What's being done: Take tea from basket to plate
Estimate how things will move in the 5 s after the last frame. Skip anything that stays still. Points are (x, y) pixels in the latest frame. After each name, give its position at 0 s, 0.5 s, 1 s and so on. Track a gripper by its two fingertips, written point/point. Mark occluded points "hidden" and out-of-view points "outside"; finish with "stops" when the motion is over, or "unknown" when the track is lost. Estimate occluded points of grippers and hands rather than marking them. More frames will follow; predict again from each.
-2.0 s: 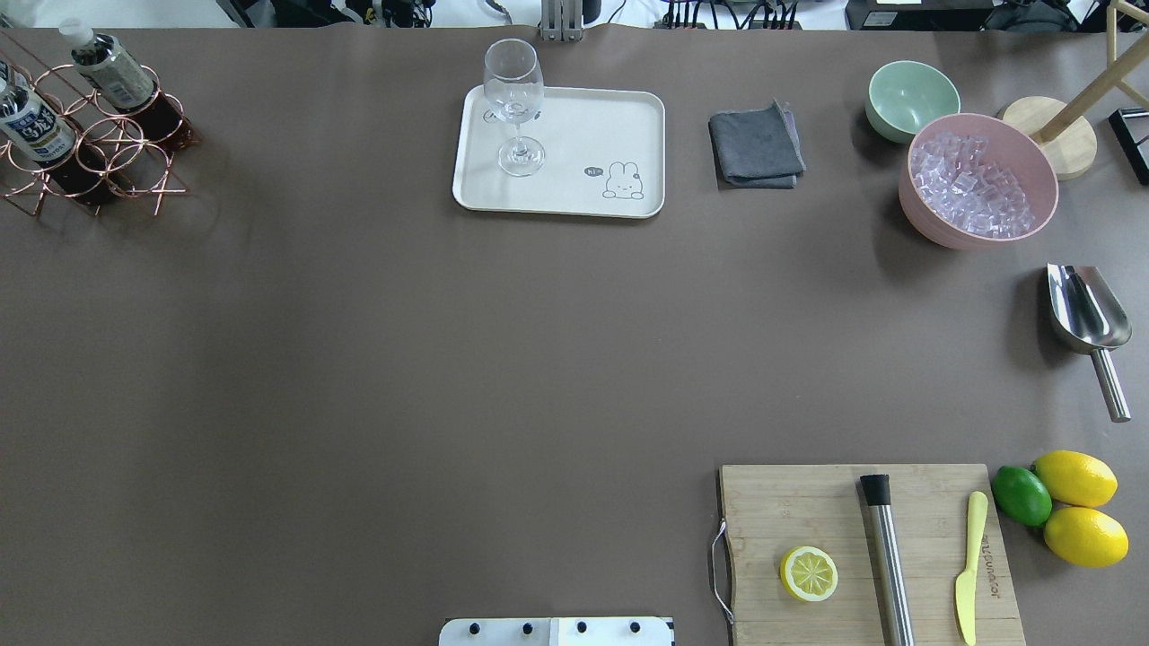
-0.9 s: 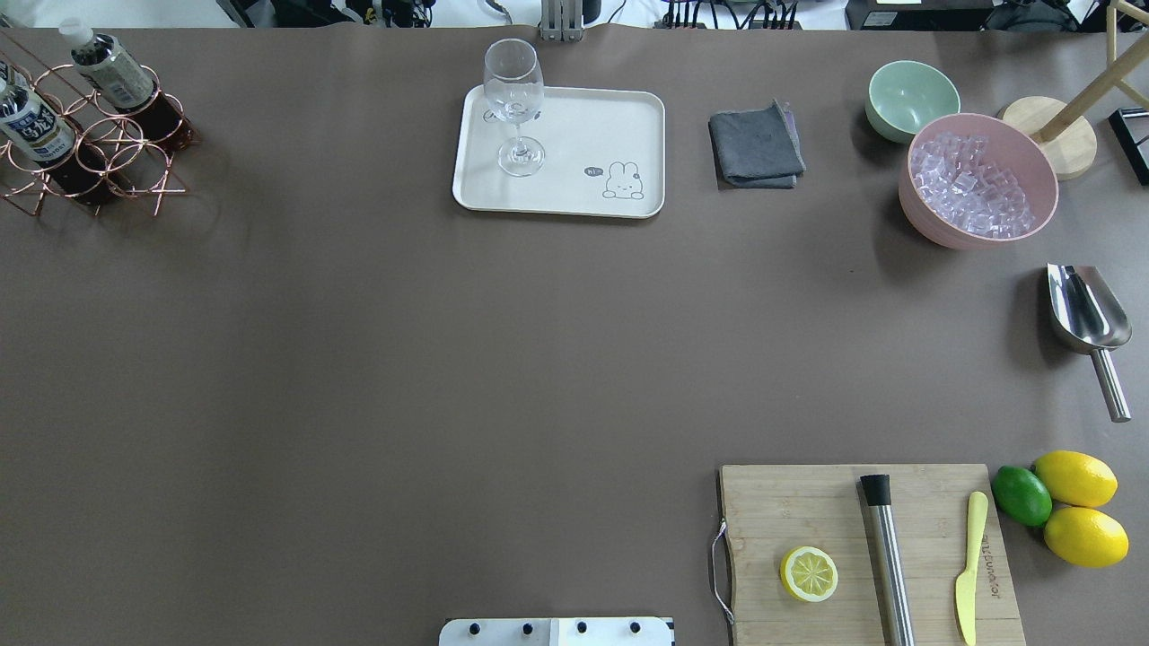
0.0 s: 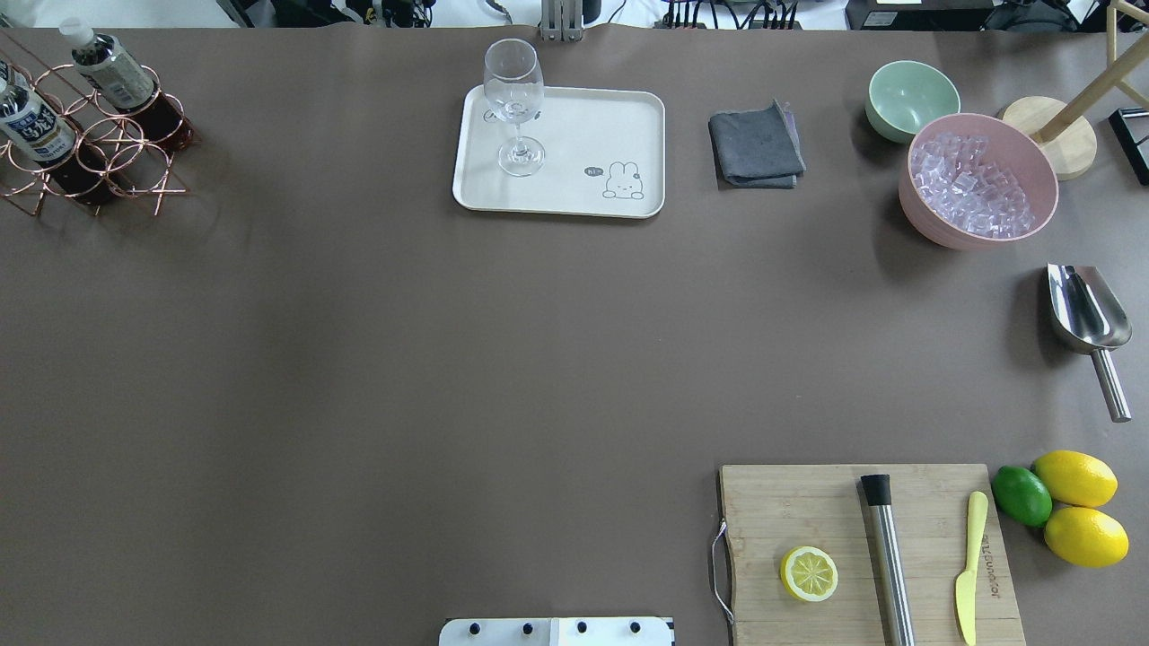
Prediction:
copper wire basket: (83, 140) (83, 140) (82, 141) (74, 144) (98, 116) (158, 169) (280, 227) (412, 285) (522, 333) (536, 340) (536, 342)
tea bottle with white cap: (129, 90) (129, 90) (128, 90) (116, 96) (148, 64) (245, 115) (367, 171) (492, 226) (597, 274) (612, 288) (611, 292)
tea bottle with white cap: (48, 138) (48, 138) (47, 140) (32, 150) (58, 120) (144, 177) (271, 237) (405, 297) (516, 349) (532, 361) (532, 363)
tea bottle with white cap: hidden hidden hidden hidden (7, 61) (69, 106) (195, 167) (330, 230) (443, 283) (462, 293) (462, 293)
robot's left gripper: outside outside outside outside outside outside/(34, 9) (209, 62)/(206, 82) (384, 141)/(383, 162) (487, 220)/(487, 241) (506, 242)/(506, 263) (508, 245)/(508, 265)
robot's right gripper: outside outside outside outside outside outside outside outside outside outside (1051, 173)/(1117, 164)

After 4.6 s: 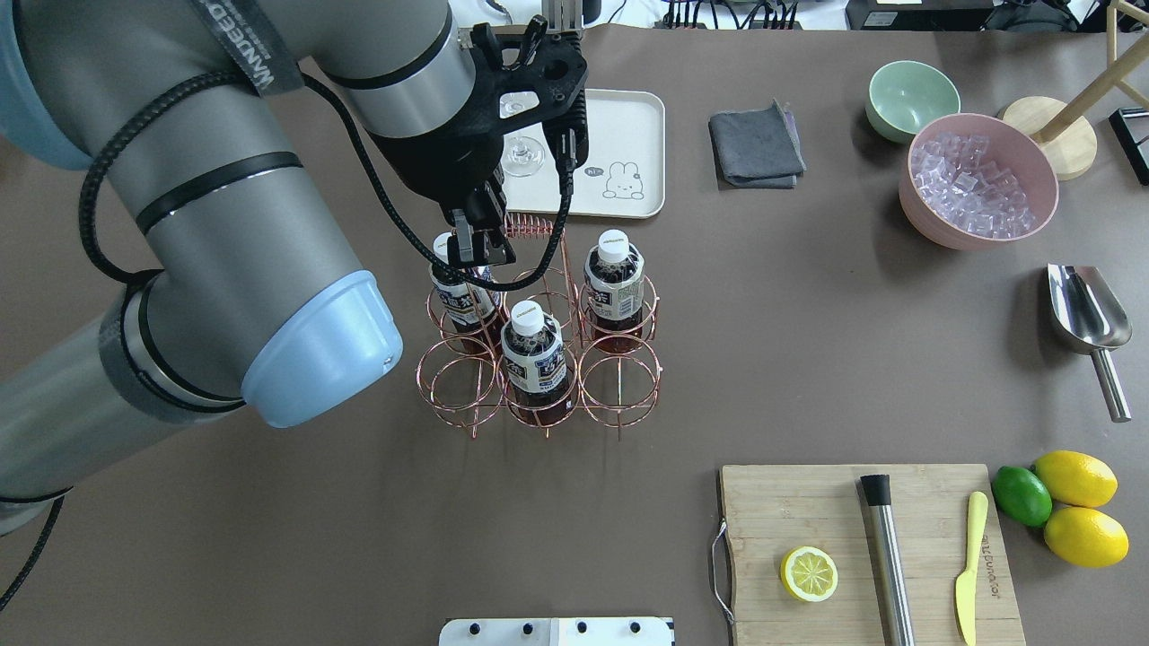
robot's right gripper: outside (1032, 170)/(1096, 159) (930, 138)/(986, 123) (821, 102)/(882, 87) (732, 125)/(798, 110) (663, 156)/(735, 137) (617, 215)/(689, 191) (587, 263)/(659, 234) (587, 272)/(650, 244) (595, 261)/(637, 242) (591, 259)/(633, 239)

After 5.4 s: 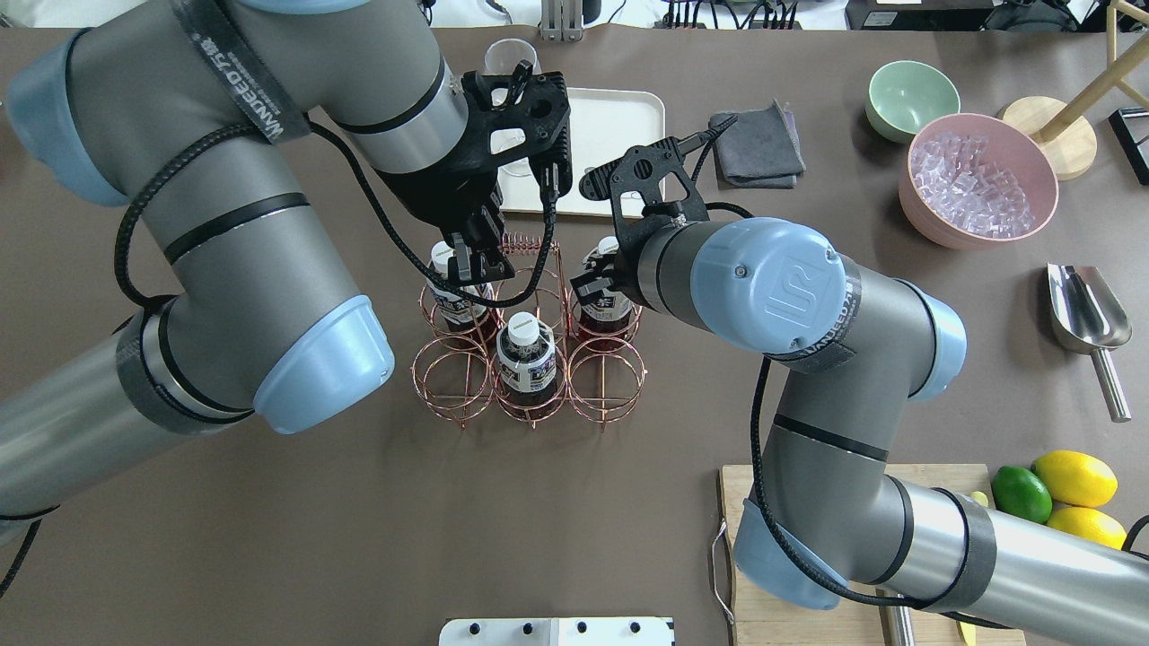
copper wire basket: (530, 343) (530, 343) (530, 342) (533, 337) (537, 334) (537, 334) (536, 332) (521, 307) (459, 238) (354, 182) (237, 128)
tea bottle with white cap: (607, 289) (604, 284) (606, 275) (615, 263) (645, 226) (680, 162) (704, 116) (684, 83) (652, 84) (635, 108) (626, 121)
tea bottle with white cap: (526, 364) (525, 363) (525, 362) (529, 358) (535, 354) (535, 353) (534, 352) (517, 329) (453, 264) (344, 202) (216, 142)
tea bottle with white cap: (456, 291) (455, 291) (454, 291) (456, 289) (458, 289) (458, 289) (457, 288) (445, 269) (380, 205) (272, 139) (150, 76)
robot's left gripper: (507, 261)/(506, 281) (506, 261)/(505, 281) (504, 258)/(504, 278) (504, 256)/(504, 275) (504, 256)/(504, 276) (504, 255)/(504, 275) (504, 255)/(503, 275) (479, 214)/(479, 234) (407, 141)/(408, 161) (275, 58)/(273, 77) outside/(114, 3)
robot's right gripper: (594, 263)/(620, 251) (590, 257)/(616, 245) (592, 239)/(620, 227) (609, 218)/(637, 206) (641, 183)/(672, 172) (691, 93)/(724, 86) (712, 48)/(743, 40) (690, 27)/(717, 20) (651, 37)/(675, 29) (631, 65)/(655, 57) (621, 82)/(644, 74)

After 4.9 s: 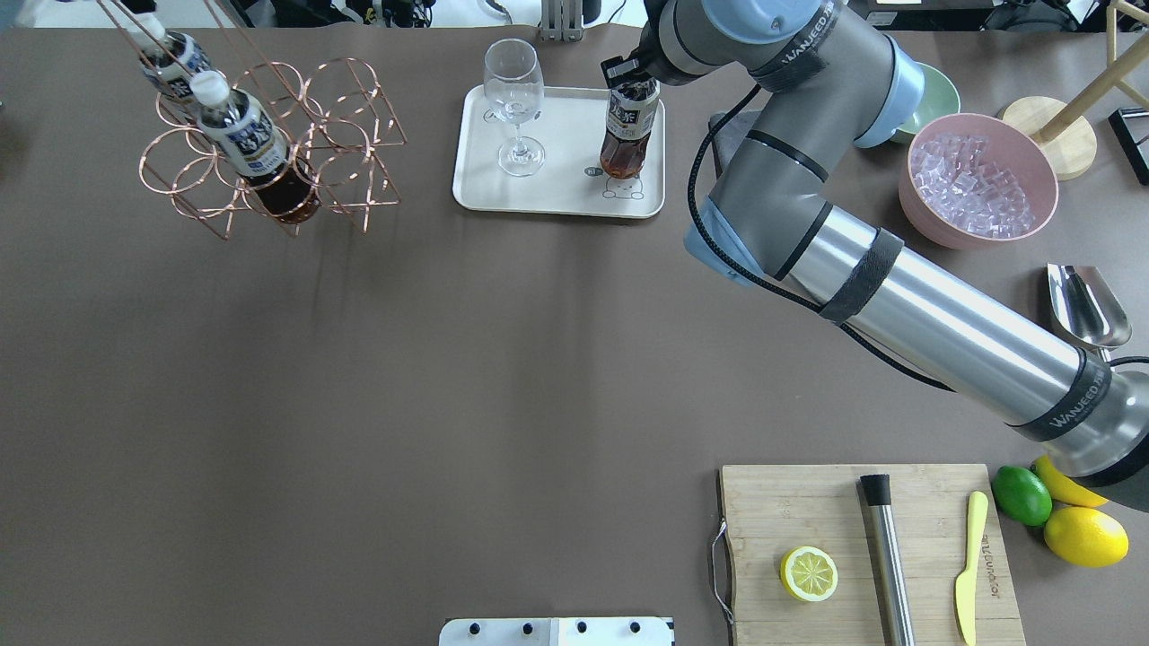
copper wire basket: (273, 136) (153, 110) (103, 106) (89, 114) (76, 122) (74, 130) (73, 138) stops
tea bottle with white cap: (257, 151) (118, 120) (60, 116) (45, 125) (29, 134) (27, 142) (26, 149) (30, 154) stops
tea bottle with white cap: (187, 83) (61, 61) hidden hidden hidden hidden hidden hidden hidden hidden hidden
robot's left gripper: (167, 4)/(163, 22) outside outside outside outside outside outside outside outside outside outside
robot's right gripper: (623, 78)/(647, 69) (617, 93)/(641, 84) (595, 103)/(659, 78) (608, 86)/(675, 61) (716, 66)/(788, 45) (905, 159)/(978, 147) (1059, 245)/(1133, 228) outside outside outside outside

